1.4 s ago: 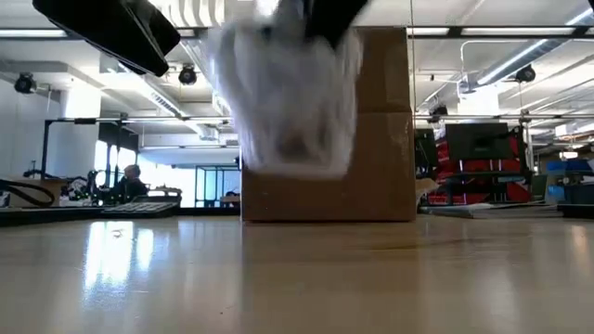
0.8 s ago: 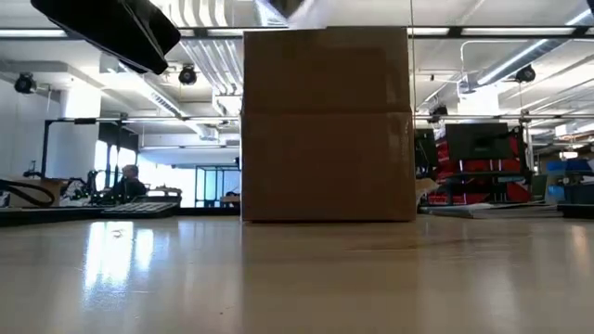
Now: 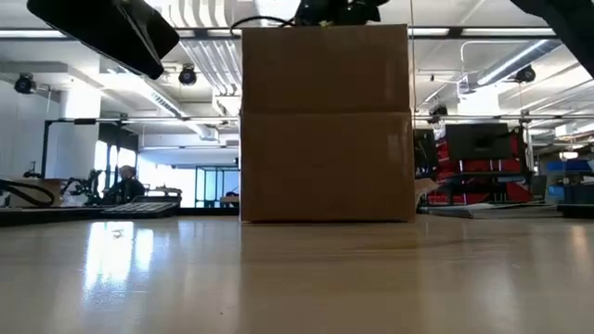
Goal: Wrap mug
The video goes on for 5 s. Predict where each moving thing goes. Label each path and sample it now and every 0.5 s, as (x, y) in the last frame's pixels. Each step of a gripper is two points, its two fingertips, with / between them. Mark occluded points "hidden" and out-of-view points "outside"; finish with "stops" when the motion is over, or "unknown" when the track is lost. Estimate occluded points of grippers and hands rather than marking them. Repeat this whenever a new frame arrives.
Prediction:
left gripper: (178, 38)/(158, 77) (175, 25)/(142, 60) (152, 24)/(122, 52) (148, 64)/(112, 93) (147, 79)/(104, 114) (141, 76)/(101, 119) (145, 84)/(103, 127) (152, 84)/(109, 123) (156, 99)/(110, 132) (159, 113)/(112, 141) (162, 122)/(113, 146)
right gripper: (311, 85)/(334, 91) (320, 45)/(343, 54) (364, 10)/(406, 13) (407, 64)/(448, 88) (439, 86)/(476, 129) (464, 90)/(492, 136) (480, 77)/(497, 131) (498, 60)/(497, 122) (487, 69)/(496, 125) (476, 78)/(496, 127) (470, 83)/(496, 128)

